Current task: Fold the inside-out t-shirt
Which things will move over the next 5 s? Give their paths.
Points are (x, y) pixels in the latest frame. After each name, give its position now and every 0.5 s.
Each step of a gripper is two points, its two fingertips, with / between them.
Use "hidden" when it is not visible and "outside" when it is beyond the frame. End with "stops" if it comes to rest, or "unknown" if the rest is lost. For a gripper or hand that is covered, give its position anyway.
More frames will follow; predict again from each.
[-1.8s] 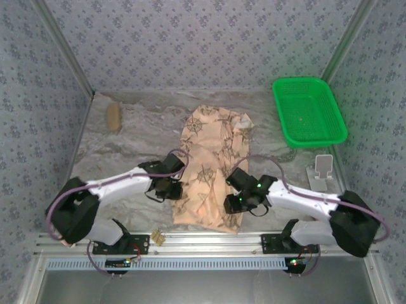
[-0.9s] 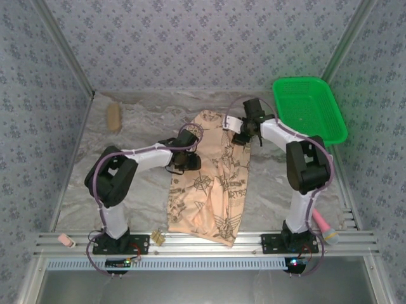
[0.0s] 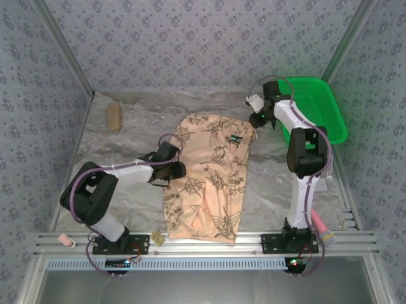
robot's left gripper: (177, 173)/(183, 172) (203, 157)/(211, 158) (233, 158)/(240, 159) (230, 160)/(230, 160) (226, 158)/(226, 158) (228, 158)/(229, 158) (227, 156)/(227, 156) (222, 163)/(222, 163) (232, 158)/(232, 158) (241, 151)/(248, 150) (194, 163)/(205, 163)
robot's right gripper: (253, 123)/(258, 119) (245, 136)/(253, 136) (249, 135)/(252, 135) (252, 131)/(258, 130) (246, 138)/(252, 139) (245, 134)/(249, 135) (251, 129)/(251, 129) (248, 119)/(248, 119) (249, 112)/(249, 110) (263, 80)/(272, 76) (233, 163)/(242, 162)

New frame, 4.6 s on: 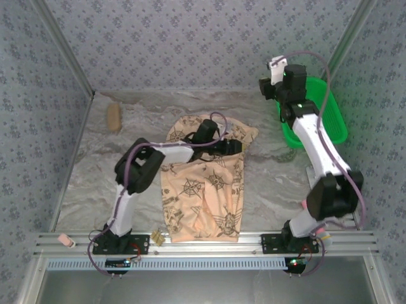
peach printed t-shirt: (205, 176) (205, 176) (206, 176) (213, 171) (213, 172) (210, 173) (210, 174) (209, 174) (209, 174) (210, 172) (211, 170)
robot's left gripper: (235, 150)/(243, 148) (193, 178)/(204, 180) (194, 191)/(194, 191) (185, 185)/(195, 186) (207, 180)/(213, 180) (199, 187)/(199, 187) (203, 182)/(203, 182) (186, 178)/(188, 178) (193, 178)/(205, 183) (194, 182)/(195, 182) (199, 183)/(199, 183)
robot's right gripper: (264, 80)/(274, 77) (224, 179)/(232, 176) (214, 192)/(215, 192) (221, 186)/(228, 184) (223, 180)/(224, 180) (231, 177)/(238, 175) (213, 190)/(219, 187) (210, 190)/(210, 190) (212, 180)/(212, 180) (224, 177)/(224, 177) (221, 179)/(226, 176)

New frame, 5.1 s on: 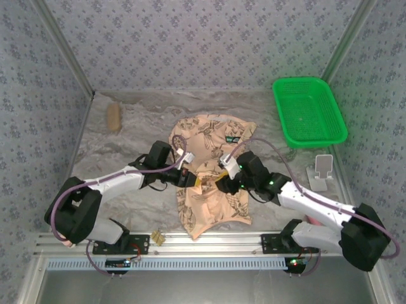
robot's left gripper: (199, 183)/(200, 183) (201, 183)/(201, 183) (190, 180)/(190, 180) (185, 178)/(192, 177) (175, 172)/(184, 170) (171, 175)/(180, 173) (172, 175)/(181, 173) (178, 172)/(186, 171) (187, 169)/(187, 169) (194, 171)/(194, 171) (193, 169)/(193, 169)
robot's right gripper: (216, 182)/(220, 178) (202, 184)/(207, 180) (208, 180)/(208, 180) (203, 191)/(206, 186) (195, 180)/(201, 176) (195, 175)/(197, 174) (188, 174)/(188, 174) (187, 160)/(187, 160) (184, 163)/(184, 163) (198, 181)/(201, 175) (200, 201)/(200, 201)

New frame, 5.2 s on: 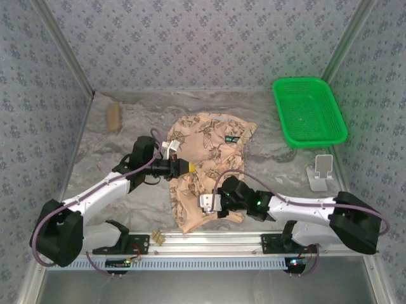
peach printed t-shirt: (207, 167) (207, 167) (207, 167) (207, 167) (207, 167) (207, 167) (207, 167) (207, 168) (208, 163) (208, 155) (207, 151)
robot's left gripper: (194, 169)/(194, 169) (196, 173)/(196, 173) (191, 175)/(191, 175) (180, 182)/(180, 182) (180, 177)/(188, 178) (186, 174)/(195, 178) (178, 154)/(189, 155) (236, 203)/(237, 217) (244, 204)/(244, 204) (217, 139)/(217, 139) (212, 139)/(212, 139)
robot's right gripper: (202, 204)/(202, 202) (202, 187)/(203, 176) (206, 176)/(206, 176) (210, 175)/(210, 175) (206, 177)/(206, 177) (203, 171)/(203, 170) (235, 148)/(244, 147) (266, 158)/(276, 164) (267, 155)/(276, 161) (235, 166)/(246, 167) (210, 188)/(220, 183)

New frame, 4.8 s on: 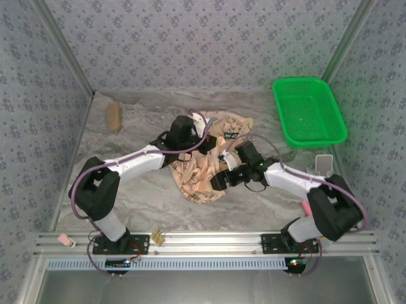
peach printed t-shirt: (207, 153) (208, 149) (206, 144) (201, 140) (200, 134) (201, 126) (202, 126) (201, 135) (201, 138) (201, 143) (204, 153)
robot's left gripper: (217, 140)/(217, 140) (207, 134)/(207, 134) (167, 86)/(167, 86) (162, 83)/(162, 83) (158, 64)/(158, 64) (159, 26)/(160, 26) (153, 138)/(162, 133) (135, 162)/(148, 154) (168, 154)/(182, 152) (197, 160)/(206, 162) (202, 179)/(216, 181)
robot's right gripper: (210, 185)/(221, 180) (213, 193)/(217, 191) (227, 106)/(227, 106) (251, 102)/(251, 102) (245, 68)/(246, 68) (250, 32)/(251, 32) (227, 143)/(232, 135) (215, 148)/(222, 136) (212, 173)/(215, 171) (223, 182)/(229, 179) (217, 152)/(226, 152)

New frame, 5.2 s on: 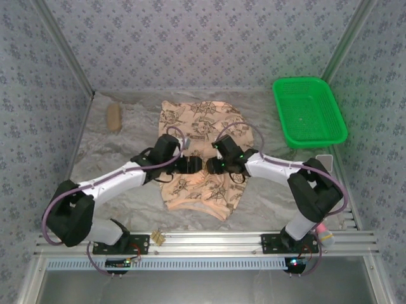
robot's left gripper: (190, 165)/(202, 165) (194, 163)/(207, 165) (204, 157)/(205, 157) (208, 159)/(208, 159) (207, 161)/(207, 161) (204, 164)/(204, 164) (197, 161)/(201, 161) (184, 165)/(191, 170) (203, 164)/(209, 169) (207, 168)/(207, 168) (206, 169)/(206, 169)
robot's right gripper: (211, 167)/(219, 165) (213, 162)/(213, 162) (219, 158)/(220, 158) (226, 156)/(232, 153) (205, 175)/(211, 168) (208, 167)/(208, 167) (208, 164)/(208, 164) (212, 159)/(212, 159) (210, 162)/(210, 162) (221, 161)/(224, 159) (210, 172)/(213, 163)

